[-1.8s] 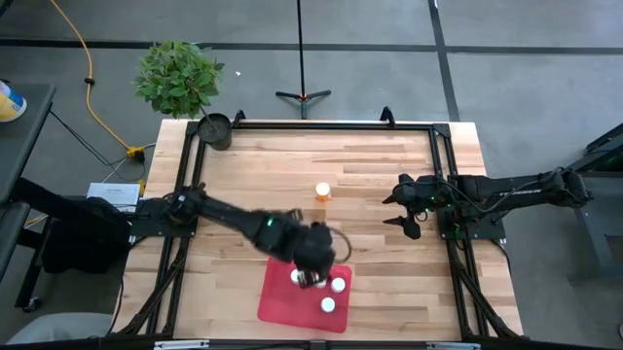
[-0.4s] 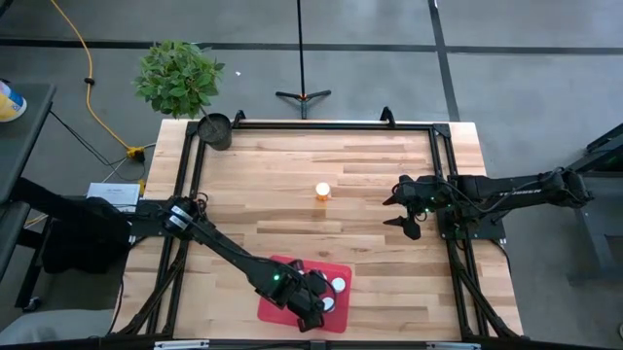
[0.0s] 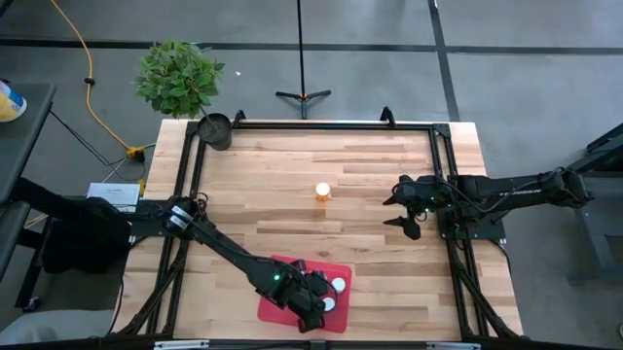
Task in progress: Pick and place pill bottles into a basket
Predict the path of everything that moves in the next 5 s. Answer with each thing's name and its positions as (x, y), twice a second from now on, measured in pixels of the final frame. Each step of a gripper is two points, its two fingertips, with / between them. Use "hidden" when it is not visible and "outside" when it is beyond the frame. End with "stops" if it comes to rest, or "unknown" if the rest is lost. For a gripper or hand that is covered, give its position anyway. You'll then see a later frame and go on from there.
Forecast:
robot's left gripper: (314, 289)/(319, 305) (325, 252)/(329, 270) (322, 196)/(329, 211) (329, 179)/(336, 192) (325, 169)/(331, 182) (323, 170)/(329, 183) (317, 173)/(322, 186) (322, 173)/(328, 185) (324, 166)/(333, 182) (319, 165)/(331, 183) (319, 172)/(331, 191)

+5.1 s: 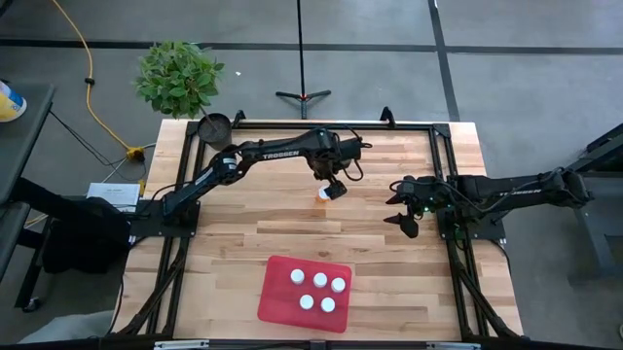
orange pill bottle with white cap: (324, 194) (320, 190) (319, 191) (320, 191) (320, 192) (320, 191) (320, 190) (319, 188) (317, 186) (316, 185) hidden
robot's left gripper: (320, 174)/(332, 192) (319, 175)/(331, 193) (313, 178)/(325, 196) (315, 181)/(326, 199) (313, 182)/(323, 200) (315, 184)/(323, 198) (315, 186)/(321, 196) (313, 187)/(319, 197) (310, 187)/(316, 197) (311, 181)/(316, 192) (312, 190)/(317, 202)

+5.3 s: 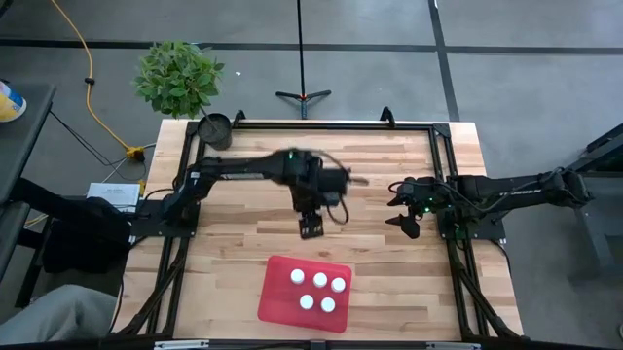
robot's left gripper: (311, 214)/(313, 228) (300, 258)/(301, 276) (286, 291)/(288, 310) (283, 287)/(285, 306) (288, 281)/(289, 300) (293, 283)/(294, 304) (301, 259)/(302, 282) (294, 219)/(297, 244) (310, 185)/(314, 209) (281, 188)/(281, 211) (247, 188)/(246, 209)

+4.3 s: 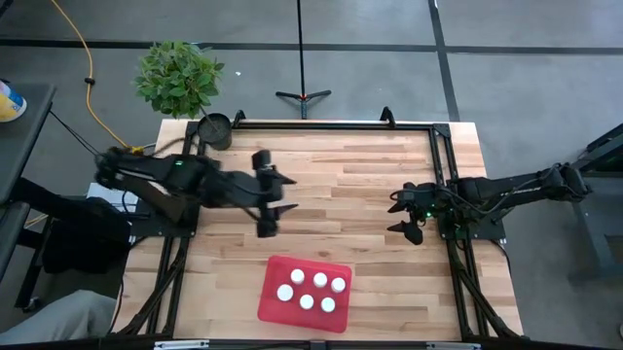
robot's left gripper: (296, 180)/(298, 204) (259, 189)/(258, 211) (236, 189)/(231, 210) (226, 189)/(221, 210) (226, 186)/(222, 206) (235, 201)/(230, 222) (239, 213)/(230, 232) (238, 212)/(230, 232) (240, 204)/(235, 224) (243, 195)/(242, 214) (242, 189)/(243, 208)
robot's right gripper: (387, 229)/(387, 213) (384, 228)/(384, 212) (383, 228)/(383, 212) (381, 232)/(379, 215) (395, 237)/(387, 217) (410, 239)/(399, 218) (412, 241)/(402, 220) (424, 254)/(410, 232) (416, 244)/(407, 223) (403, 228)/(396, 208) (401, 228)/(393, 208)

